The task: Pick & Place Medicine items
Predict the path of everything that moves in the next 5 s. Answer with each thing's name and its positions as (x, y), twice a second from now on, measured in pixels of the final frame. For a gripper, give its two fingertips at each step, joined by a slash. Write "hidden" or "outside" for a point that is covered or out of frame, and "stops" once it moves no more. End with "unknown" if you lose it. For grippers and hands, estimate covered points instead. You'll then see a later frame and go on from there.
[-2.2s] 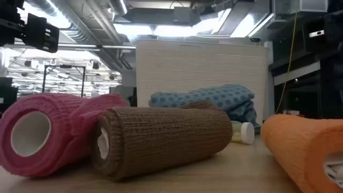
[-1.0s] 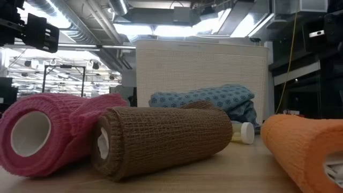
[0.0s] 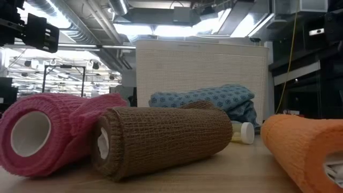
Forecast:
left gripper: outside outside outside (29, 0)/(55, 11) (38, 0)/(62, 13) (47, 0)/(69, 14) (54, 1)/(74, 18) (58, 3)/(77, 22) (62, 0)/(81, 20) (86, 29)/(102, 46) outside

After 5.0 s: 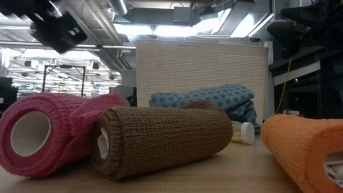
left gripper: outside outside outside outside outside outside (95, 88)/(101, 74) (119, 99)/(124, 91) (137, 117)/(143, 113) (132, 125)/(139, 121) (127, 134)/(135, 129)

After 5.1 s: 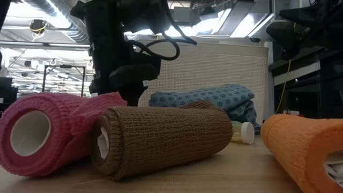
left gripper: (126, 136)/(134, 131) (126, 136)/(132, 132) (87, 80)/(92, 77) (55, 35)/(60, 32) outside outside (64, 46)/(66, 44) (137, 60)/(141, 57) (174, 75)/(185, 70) (238, 87)/(247, 80) (242, 117)/(252, 107)
right gripper: (279, 13)/(266, 29) (278, 14)/(265, 30) (278, 15)/(265, 31) (278, 16)/(265, 32) (278, 16)/(265, 32) (278, 16)/(265, 32) (278, 16)/(265, 32) (278, 16)/(265, 32) (276, 23)/(264, 41) stops

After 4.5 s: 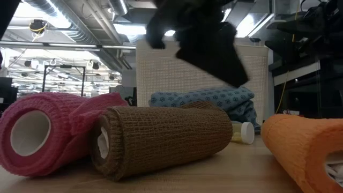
white-capped bottle of yellow pills: (234, 132) (234, 132) (234, 132) (232, 132) (230, 132) (191, 89) (85, 45) (1, 9) hidden hidden hidden
left gripper: (238, 87)/(247, 80) (242, 117)/(252, 107) (249, 145)/(258, 133) (247, 145)/(255, 135) (245, 145)/(251, 136) (200, 97)/(210, 91) (98, 56)/(106, 51) (16, 23)/(23, 19) outside outside outside

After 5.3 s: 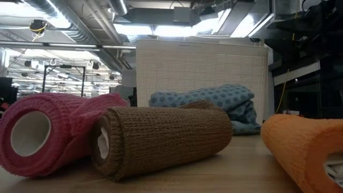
left gripper: outside (83, 42)/(88, 33) (156, 67)/(160, 57) (174, 96)/(179, 87) (192, 126)/(197, 117) (192, 139)/(196, 131) (155, 94)/(160, 87) (118, 48)/(123, 43) (74, 12)/(80, 11) outside outside

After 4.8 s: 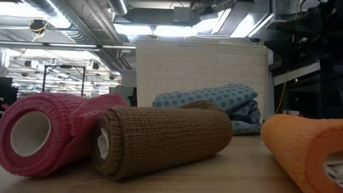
left gripper: outside outside outside (111, 36)/(116, 33) (92, 62)/(113, 67) (87, 62)/(111, 69) (99, 64)/(118, 66) (114, 69)/(126, 65) (124, 76)/(131, 70) (111, 81)/(115, 77) (82, 62)/(86, 59)
right gripper: (275, 26)/(264, 43) (275, 26)/(264, 43) (275, 26)/(264, 43) (275, 26)/(264, 43) (275, 26)/(264, 43) (275, 26)/(264, 43) (281, 17)/(266, 35) (288, 5)/(269, 26) (285, 1)/(266, 12) (224, 0)/(213, 11) outside

